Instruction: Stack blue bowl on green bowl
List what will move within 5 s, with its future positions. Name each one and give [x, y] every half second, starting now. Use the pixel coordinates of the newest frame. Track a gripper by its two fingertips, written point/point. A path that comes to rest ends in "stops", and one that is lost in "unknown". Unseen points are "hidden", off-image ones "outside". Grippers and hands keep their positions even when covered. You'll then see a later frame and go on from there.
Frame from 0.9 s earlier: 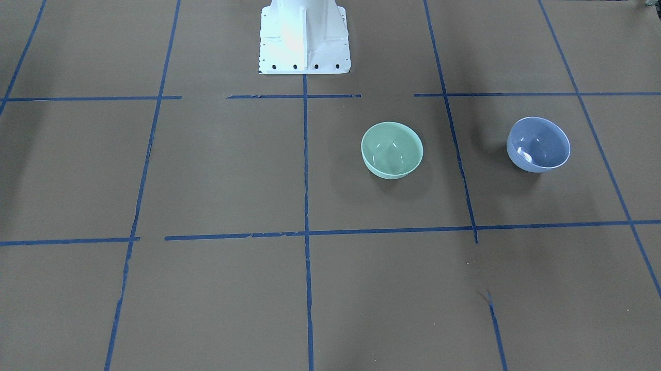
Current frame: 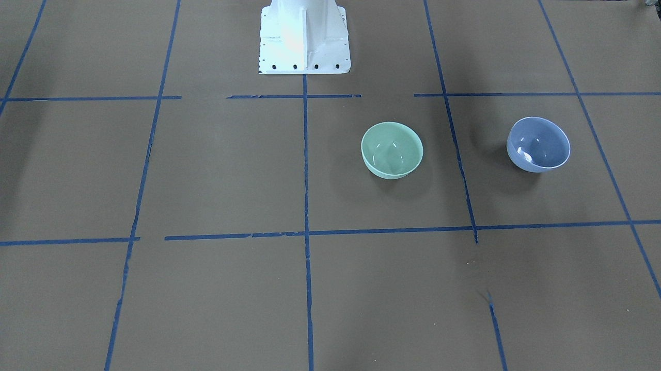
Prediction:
blue bowl: [538, 144] [538, 144] [538, 144] [538, 144] [536, 145] [527, 145] [474, 132] [434, 128] [409, 137] [394, 143] [394, 144]
robot's left gripper: outside outside/[636, 121] [606, 147]/[572, 144] [589, 150]/[558, 148] [575, 150]/[557, 149] [560, 145]/[558, 145] [528, 123]/[526, 123] [443, 127]/[442, 127] [423, 132]/[422, 132] [423, 137]/[421, 137] [427, 137]/[418, 139]

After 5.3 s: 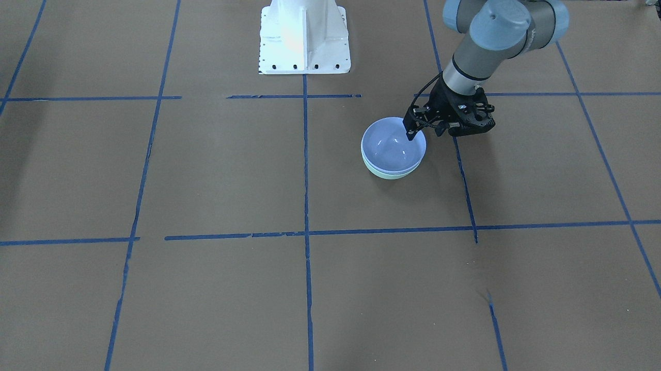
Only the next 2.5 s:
robot's left gripper: [438, 133]/[411, 136] [505, 134]/[470, 131] [627, 134]/[586, 128] outside outside outside

